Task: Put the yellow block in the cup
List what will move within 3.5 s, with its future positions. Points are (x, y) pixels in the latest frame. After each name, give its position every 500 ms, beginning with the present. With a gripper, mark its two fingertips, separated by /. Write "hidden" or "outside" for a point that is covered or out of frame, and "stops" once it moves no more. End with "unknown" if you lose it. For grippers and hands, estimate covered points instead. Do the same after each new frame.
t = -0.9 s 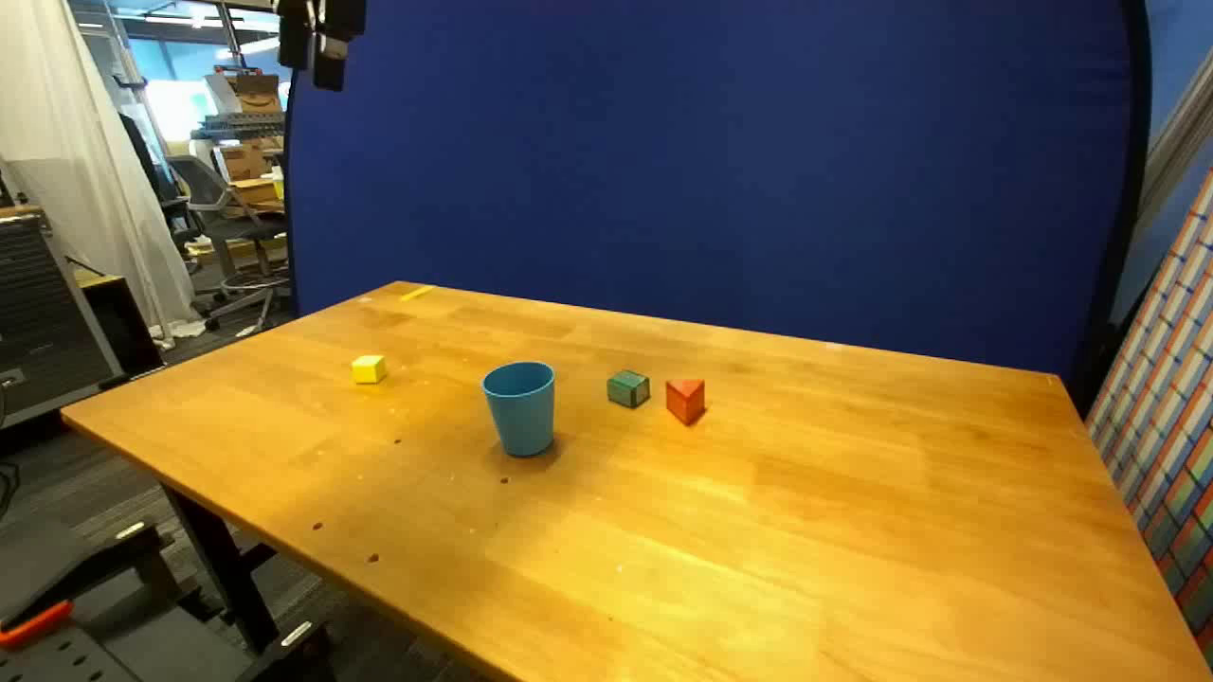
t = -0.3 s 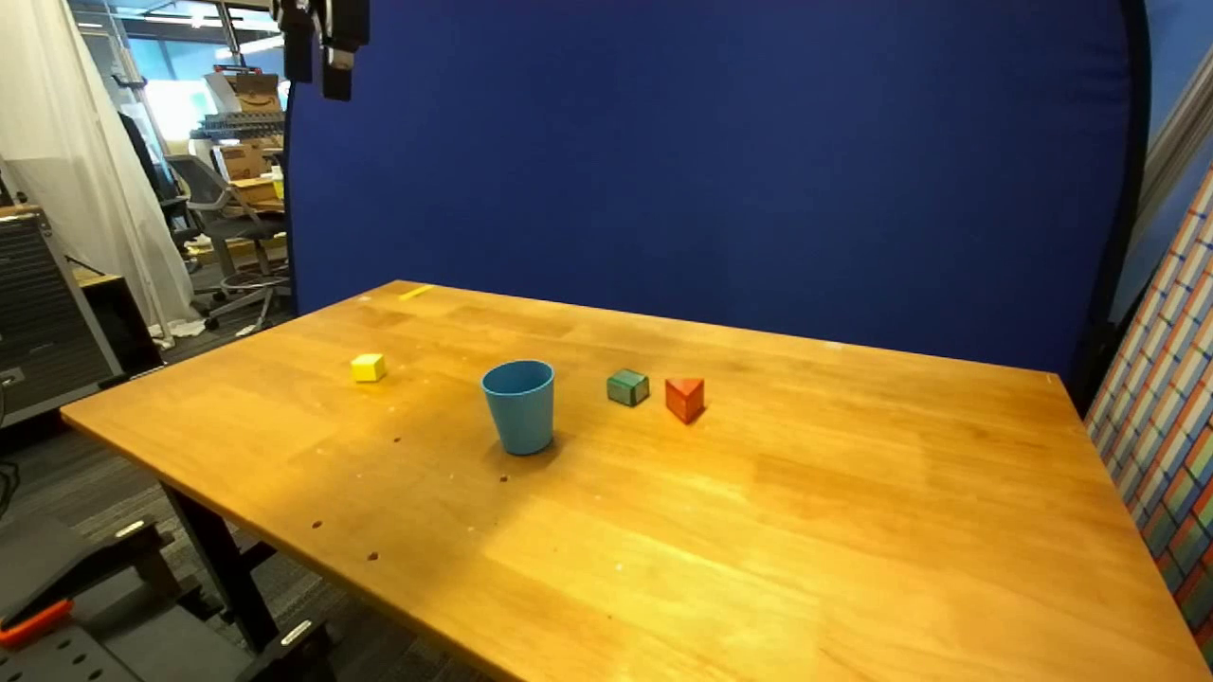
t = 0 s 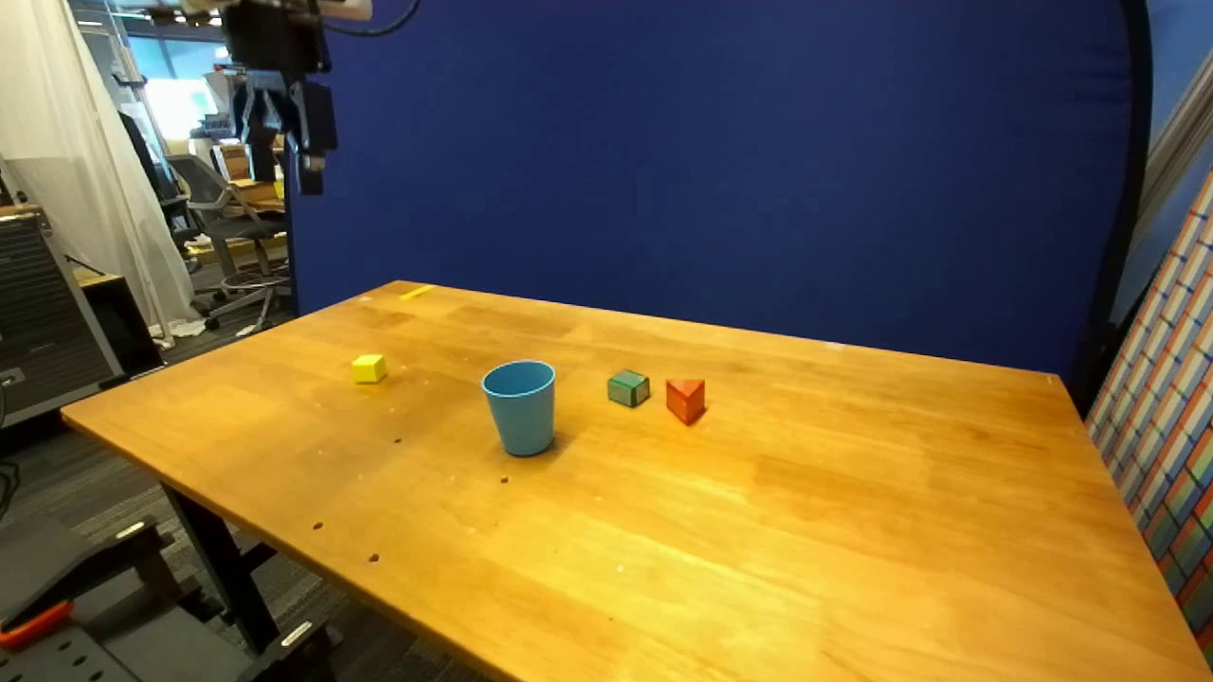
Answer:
yellow block: (368, 369) (368, 369) (368, 369) (368, 369) (381, 361) (460, 300) (485, 292) (483, 315)
robot gripper: (263, 180)/(311, 191) (283, 278)/(335, 282) (310, 332)/(355, 335) (339, 363)/(373, 368) (366, 368)/(392, 372) (449, 311)/(471, 310) (470, 307)/(491, 307) (467, 329)/(487, 332)

